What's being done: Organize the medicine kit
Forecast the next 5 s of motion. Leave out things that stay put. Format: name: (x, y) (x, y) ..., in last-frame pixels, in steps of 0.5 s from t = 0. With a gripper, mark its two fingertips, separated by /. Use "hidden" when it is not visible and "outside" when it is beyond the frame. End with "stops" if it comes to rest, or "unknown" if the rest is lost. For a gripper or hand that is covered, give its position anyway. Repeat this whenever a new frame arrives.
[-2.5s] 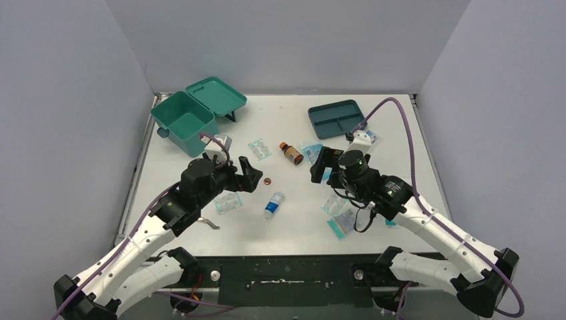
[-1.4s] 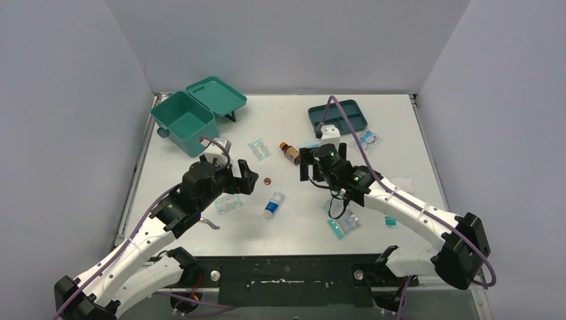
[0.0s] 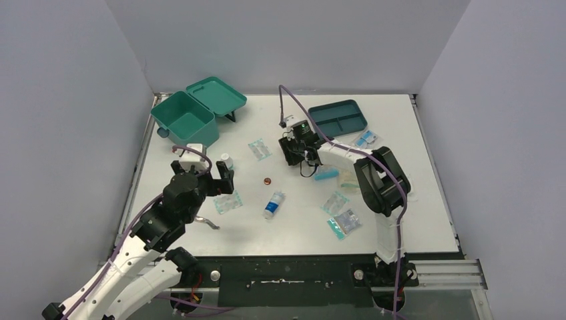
brown medicine bottle with orange cap: hidden hidden (279, 157) (275, 159) (274, 164) (272, 167) (269, 172) (234, 153) (192, 130) (189, 126) (190, 124)
robot's left gripper: (205, 169)/(232, 169) (214, 169)/(239, 169) (246, 162)/(263, 158) (263, 157)/(276, 151) (265, 160)/(276, 155) (270, 159)/(274, 156) (266, 161)/(270, 159) (217, 130)/(222, 127) (180, 121)/(184, 117) (169, 108)/(173, 103) (180, 118)/(183, 113)
robot's right gripper: (287, 158)/(295, 154) (290, 163)/(298, 160) (274, 171)/(280, 166) (275, 169)/(281, 164) (274, 174)/(280, 169) (273, 178)/(278, 173) (270, 183)/(284, 171) (287, 183)/(301, 170) (291, 185)/(307, 172) stops

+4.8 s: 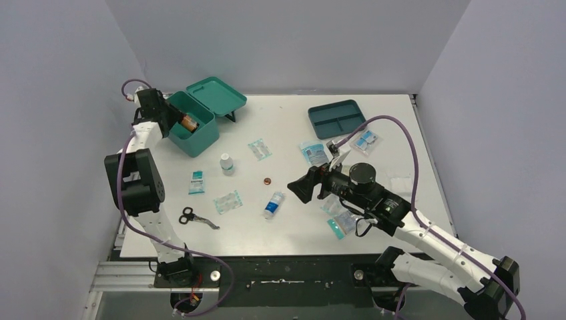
robot's left gripper: (177, 117)/(180, 112) (184, 117)/(187, 113) (180, 104)/(188, 94) (178, 112)/(189, 104) (191, 114)/(200, 110) (192, 119)/(197, 117) (186, 119)/(190, 117) (175, 113)/(179, 111) (179, 106)/(188, 100) (181, 104)/(199, 98) (206, 145)/(231, 143)

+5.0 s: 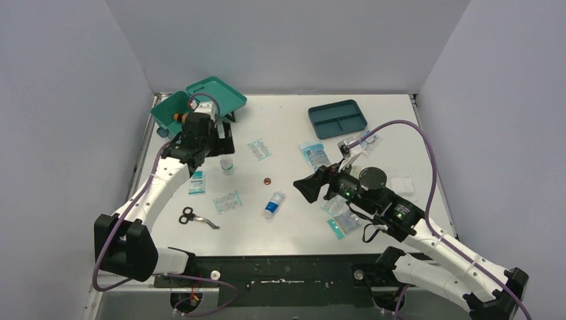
small white bottle: (226, 164) (226, 164) (226, 164) (226, 162) (224, 157) (222, 151) (212, 139) (192, 121) (188, 117) (194, 122) (198, 127)
robot's left gripper: (206, 146)/(231, 143) (214, 157)/(236, 156) (217, 164)/(234, 163) (219, 165)/(233, 164) (222, 163)/(232, 163) (226, 151)/(235, 150) (209, 136)/(217, 133) (183, 116)/(190, 111) (183, 117)/(189, 112) (188, 125)/(193, 119) (184, 120)/(193, 111)

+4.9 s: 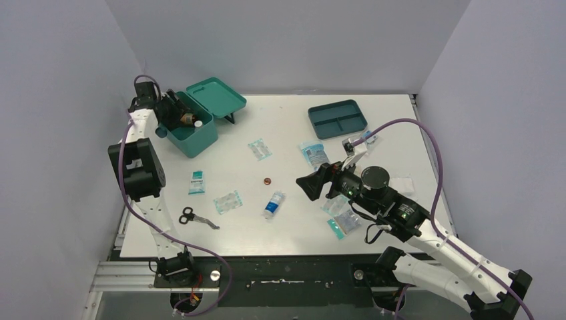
small white bottle: (198, 126) (197, 127) (196, 128) (196, 128) (194, 127) (194, 127) (194, 128) (192, 129) (187, 131) (181, 134) (176, 135)
robot's left gripper: (185, 121)/(193, 111) (182, 124)/(191, 116) (181, 127)/(193, 121) (189, 130)/(196, 127) (187, 126)/(191, 124) (182, 117)/(187, 115) (187, 128)/(195, 125) (190, 127)/(194, 126) (186, 120)/(190, 120) (186, 117)/(189, 116) (185, 117)/(191, 115)

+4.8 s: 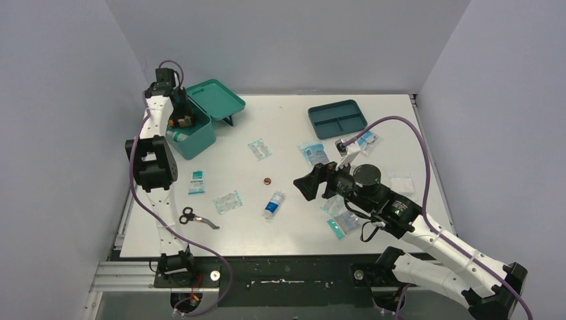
robot's left gripper: (185, 116)/(190, 115) (180, 110)/(191, 106) (192, 139)/(209, 135) (226, 170)/(244, 171) (207, 177)/(231, 172) (181, 187)/(200, 173) (209, 181)/(228, 176) (214, 185)/(234, 182) (216, 181)/(235, 179) stops
robot's right gripper: (295, 181)/(315, 173) (295, 180)/(315, 173) (297, 183)/(320, 181) (307, 179)/(331, 185) (316, 181)/(340, 190) (316, 181)/(340, 191) (318, 182)/(342, 192) (347, 179)/(365, 189) (358, 181)/(369, 192) (355, 182)/(364, 192) (354, 180)/(362, 189)

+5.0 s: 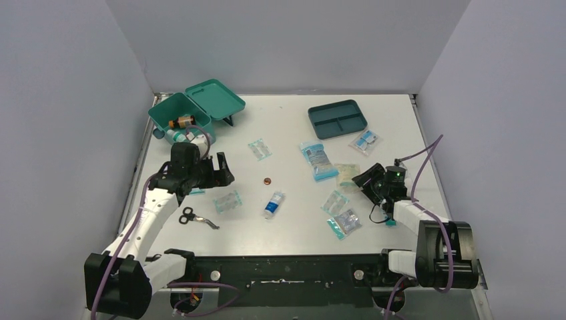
flat beige packet: (348, 175) (347, 173) (356, 171) (341, 166) (324, 174) (310, 180) (308, 176) (295, 168) (254, 149) hidden hidden
robot's left gripper: (214, 179)/(233, 177) (212, 177)/(232, 176) (212, 178)/(232, 176) (224, 172)/(243, 172) (262, 162)/(278, 171) (291, 168)/(305, 184) (299, 172)/(300, 174) (293, 170)/(293, 170) (240, 130)/(240, 130) (190, 102)/(190, 102) (172, 104)/(172, 104)
robot's right gripper: (354, 180)/(362, 189) (359, 185)/(359, 185) (365, 171)/(365, 171) (355, 157)/(355, 157) (327, 163)/(327, 163) (312, 168)/(312, 168) (313, 166)/(313, 166) (312, 157)/(323, 168) (317, 158)/(332, 170) (320, 160)/(337, 170) (318, 164)/(337, 170)

